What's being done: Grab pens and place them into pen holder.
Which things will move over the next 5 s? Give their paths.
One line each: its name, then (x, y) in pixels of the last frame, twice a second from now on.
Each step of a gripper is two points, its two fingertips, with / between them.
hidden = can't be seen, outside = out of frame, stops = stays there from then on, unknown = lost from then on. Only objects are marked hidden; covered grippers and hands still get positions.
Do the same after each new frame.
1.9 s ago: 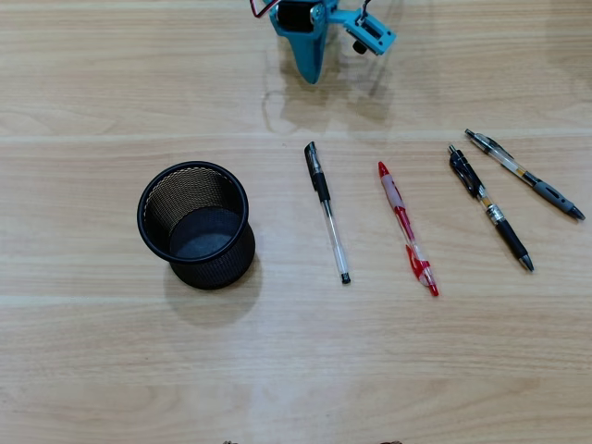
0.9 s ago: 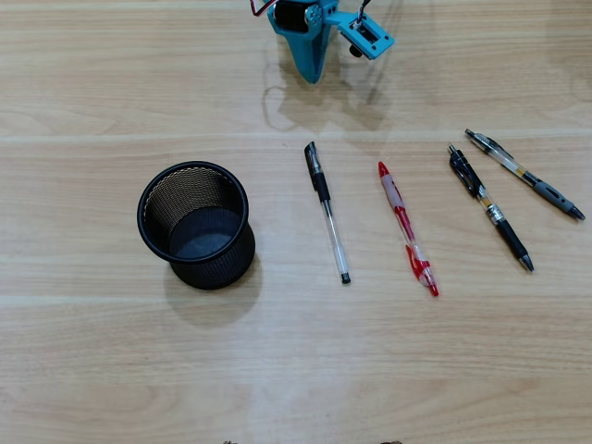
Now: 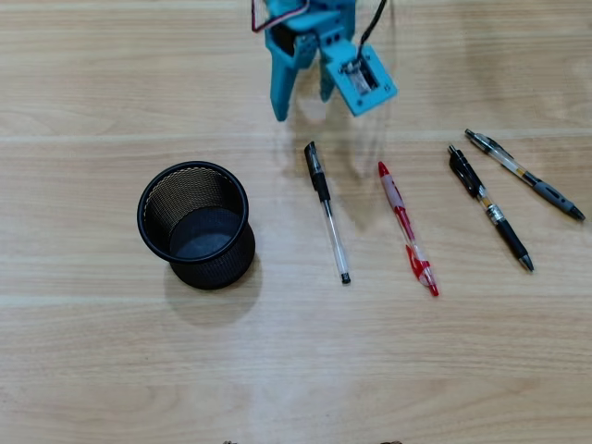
clear pen with black cap: (327, 213) (329, 212) (322, 188) (283, 76) (240, 139) (212, 221) (191, 233) (197, 232) stops
red pen: (409, 228) (409, 228) (409, 228) (409, 228) (409, 228) (409, 228) (409, 228) (409, 228) (409, 228) (411, 227) (371, 191)
gripper: (321, 101)/(296, 116) (352, 191)/(324, 207) (335, 202)/(330, 205) (323, 161)/(317, 162) (244, 200)/(237, 200) (203, 215)/(196, 215) (202, 225)/(182, 226) (369, 193)/(340, 211) (439, 169)/(413, 189) (426, 211)/(402, 228) (423, 220)/(418, 222)

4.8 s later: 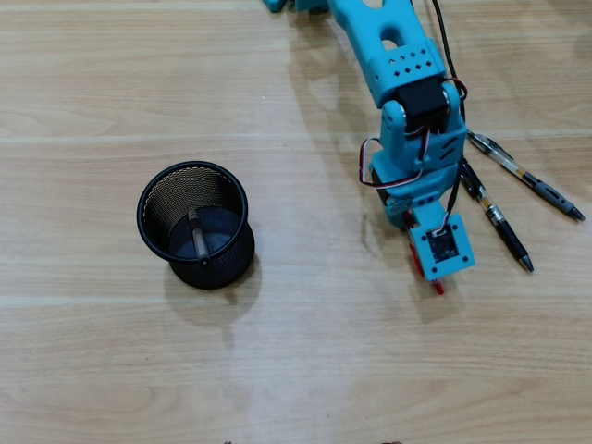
clear pen with black cap: (197, 232) (197, 232) (191, 232) (179, 232) stops
red pen: (413, 227) (308, 139) (229, 206) (174, 198) (158, 228) (154, 222) (151, 217) stops
black click pen with silver band: (491, 208) (491, 208) (491, 208) (491, 208) (491, 208) (491, 208) (491, 208) (491, 208) (501, 206) (517, 197) (427, 202)
black mesh pen holder: (196, 225) (196, 225) (189, 225) (176, 225) stops
gripper: (415, 222)/(411, 224) (302, 153)/(293, 153) (238, 214)/(230, 213) (177, 211)/(169, 208) (166, 236)/(156, 233) (201, 222)/(184, 217) (515, 182)/(506, 204) (503, 184)/(491, 206) (496, 192)/(493, 196) (506, 192)/(502, 196) (437, 189)/(429, 191)

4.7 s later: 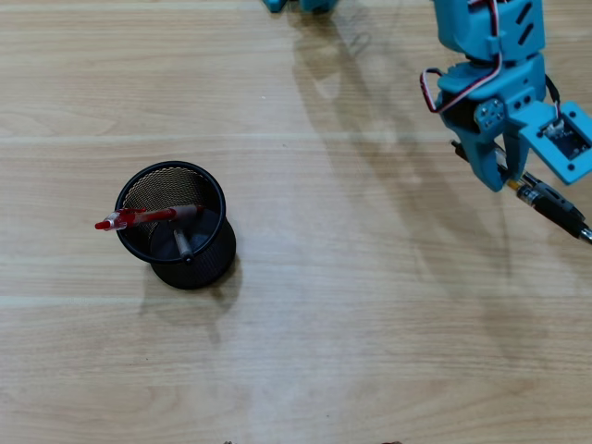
clear pen with black cap: (179, 232) (179, 232) (179, 232) (179, 232) (188, 227) (192, 224) stops
black click pen with silver band: (524, 191) (362, 209) (201, 226) (109, 228) (148, 236) (172, 241) stops
gripper: (515, 185)/(509, 189) (349, 212)/(339, 213) (146, 205)/(136, 203) (121, 247)/(112, 244) (124, 241)/(113, 236) (311, 207)/(290, 204) (507, 137)/(506, 150) (510, 146)/(507, 159) (541, 138)/(537, 151) (528, 164)/(525, 177) (528, 172)/(526, 175)

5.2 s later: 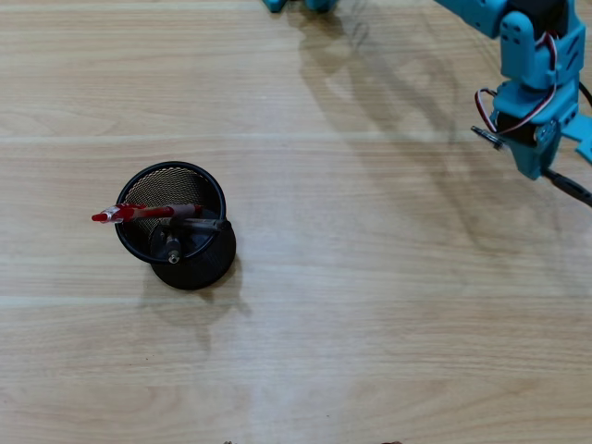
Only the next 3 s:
clear pen with black cap: (192, 224) (192, 224) (192, 224) (191, 225) (185, 234) stops
click pen with grey grip: (537, 168) (393, 187) (248, 206) (136, 223) (152, 234) (159, 239) (159, 239)
gripper: (549, 172)/(547, 175) (297, 134)/(287, 132) (177, 180)/(169, 177) (134, 240)/(126, 237) (132, 238)/(121, 235) (305, 130)/(297, 131) (319, 82)/(311, 88)

